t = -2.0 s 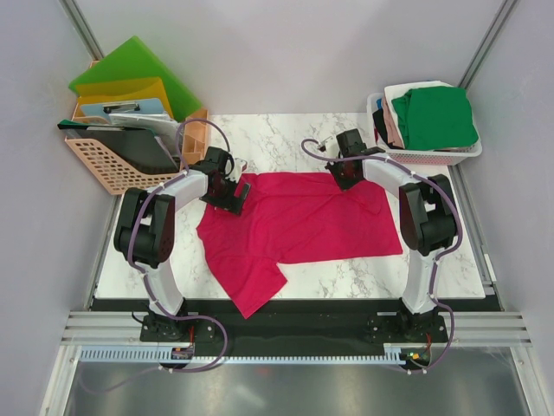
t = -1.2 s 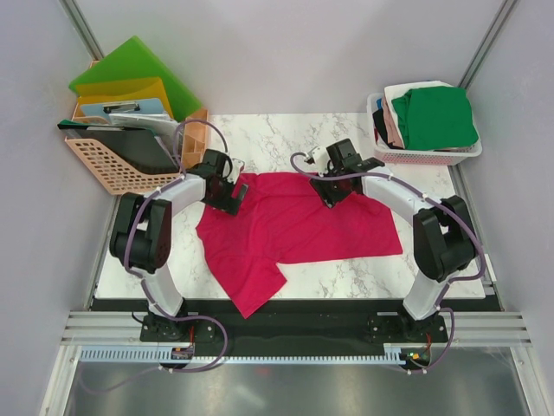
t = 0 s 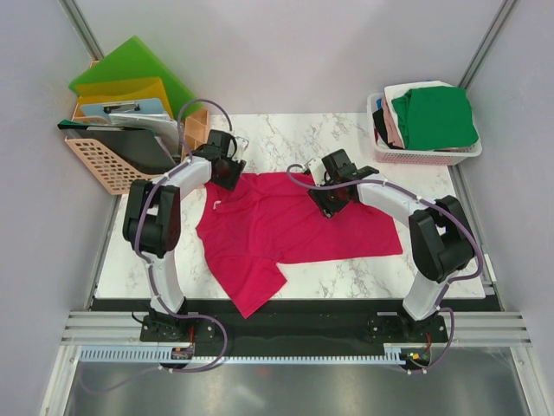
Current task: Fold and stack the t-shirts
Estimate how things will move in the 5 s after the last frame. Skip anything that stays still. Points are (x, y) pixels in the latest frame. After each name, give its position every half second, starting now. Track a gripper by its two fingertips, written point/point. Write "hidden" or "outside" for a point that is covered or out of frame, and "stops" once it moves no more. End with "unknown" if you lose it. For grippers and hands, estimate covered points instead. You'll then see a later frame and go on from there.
robot's left gripper: (223, 182)/(234, 187) (221, 186)/(221, 186) (207, 187)/(207, 187) (198, 184)/(218, 193) (195, 179)/(216, 188) (190, 167)/(213, 176) (196, 178)/(218, 187) (214, 201)/(233, 208) stops
robot's right gripper: (323, 214)/(332, 205) (324, 216)/(333, 207) (324, 217)/(333, 209) (324, 221)/(335, 210) (326, 223)/(337, 212) (342, 197)/(356, 189) (350, 190)/(362, 183) (352, 188)/(364, 182) (359, 205)/(370, 199) (362, 207)/(373, 202) (364, 211)/(370, 208)

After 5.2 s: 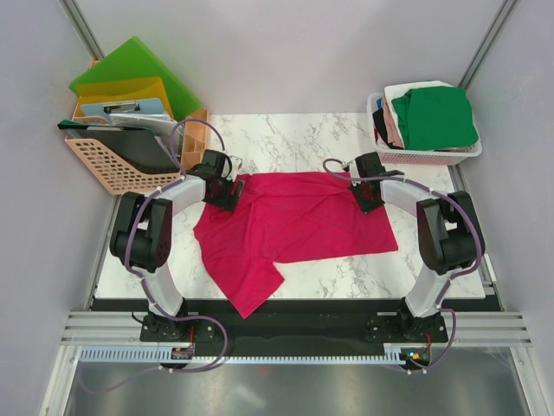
robot's right gripper: (367, 210)/(367, 210) (376, 201)/(376, 201) (384, 215)/(399, 206) (384, 204)/(390, 202) (375, 181)/(380, 179) (373, 182)/(378, 181) (376, 181)/(382, 179) (378, 180)/(378, 180) (377, 172)/(377, 172) (371, 155)/(371, 155) (352, 161)/(367, 156)

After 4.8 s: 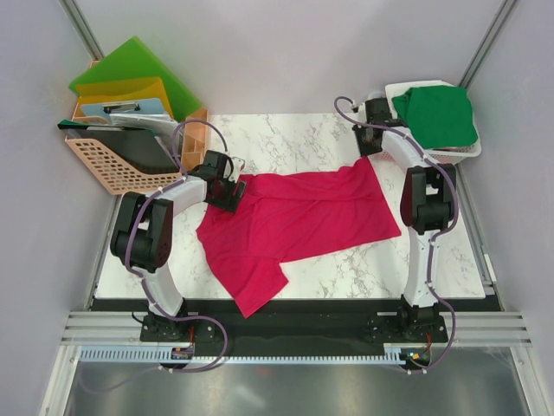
robot's left gripper: (219, 203)/(237, 210) (217, 202)/(235, 210) (195, 194)/(215, 203) (190, 188)/(213, 198) (195, 211)/(216, 222) (208, 190)/(228, 200) (225, 197)/(225, 197) (228, 201)/(228, 201) (228, 200)/(228, 200) (224, 196)/(224, 196) (209, 187)/(209, 187)
robot's right gripper: (362, 155)/(368, 153) (362, 170)/(378, 165) (369, 170)/(389, 163) (377, 194)/(398, 186) (376, 212)/(395, 203) (352, 173)/(355, 172) (352, 172)/(352, 172) (354, 182)/(354, 182) (370, 185)/(370, 185) (371, 185)/(371, 185) (377, 185)/(377, 185)

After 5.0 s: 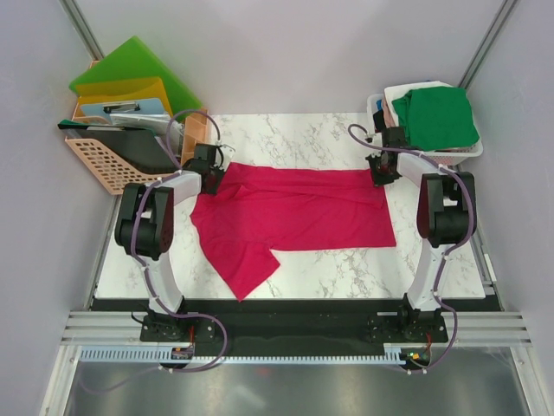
robot's left gripper: (210, 187)/(210, 187) (211, 188)/(211, 188) (210, 191)/(210, 191) (202, 176)/(202, 176) (209, 226)/(224, 233) (241, 253)/(246, 273) (229, 244)/(237, 263) (242, 259)/(246, 276) (239, 201)/(253, 220) (212, 180)/(231, 194) (147, 168)/(175, 176)
robot's right gripper: (376, 185)/(376, 185) (384, 186)/(384, 186) (397, 191)/(397, 191) (405, 178)/(405, 178) (400, 235)/(421, 225) (395, 237)/(413, 228) (389, 231)/(407, 224) (384, 224)/(400, 220) (362, 213)/(376, 205) (330, 196)/(344, 187) (288, 185)/(300, 174)

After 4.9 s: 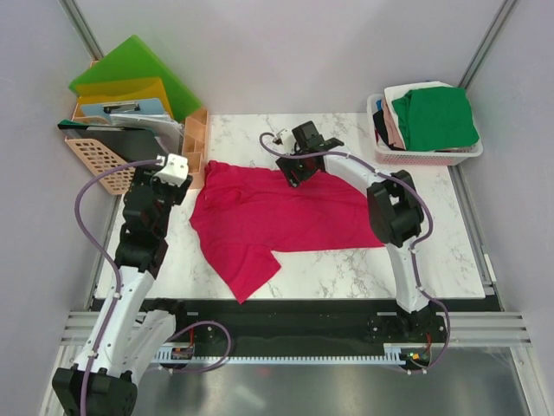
red t-shirt: (284, 218) (284, 218) (282, 203) stops
robot's left gripper: (146, 166)/(174, 173) (145, 174)/(173, 182) (150, 180)/(176, 188) (156, 181)/(181, 191) (177, 195)/(199, 209) (229, 234)/(239, 250) (252, 252)/(259, 273) (243, 255)/(250, 276) (254, 258)/(258, 282) (260, 260)/(263, 282) (262, 269)/(262, 269)
robot's right gripper: (290, 185)/(302, 174) (283, 185)/(295, 176) (283, 166)/(295, 157) (283, 164)/(298, 154) (302, 161)/(322, 148) (337, 203)/(356, 190) (363, 210)/(382, 203) (357, 208)/(375, 203) (355, 213)/(373, 208) stops

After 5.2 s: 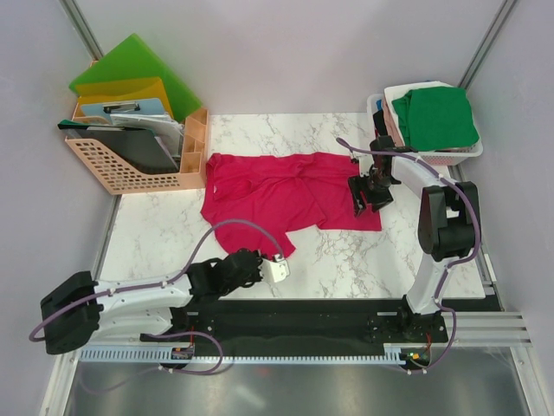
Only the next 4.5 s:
red t-shirt: (283, 200) (285, 197) (287, 195) (288, 193) (289, 194) (291, 194) (290, 194) (293, 194) (297, 194) (298, 194)
robot's left gripper: (256, 256)/(256, 256) (229, 229)/(229, 229) (218, 221)/(218, 221) (219, 221)/(219, 221) (216, 219)/(216, 219) (215, 220)/(215, 220) (197, 208)/(197, 208) (203, 196)/(203, 196) (217, 170)/(217, 170) (227, 167)/(227, 167)
robot's right gripper: (356, 215)/(372, 211) (360, 223)/(376, 219) (367, 228)/(384, 224) (369, 233)/(379, 232) (380, 232)/(380, 232) (395, 228)/(395, 228) (404, 222)/(404, 222) (398, 215)/(398, 215) (397, 191)/(397, 191) (392, 196)/(392, 196)

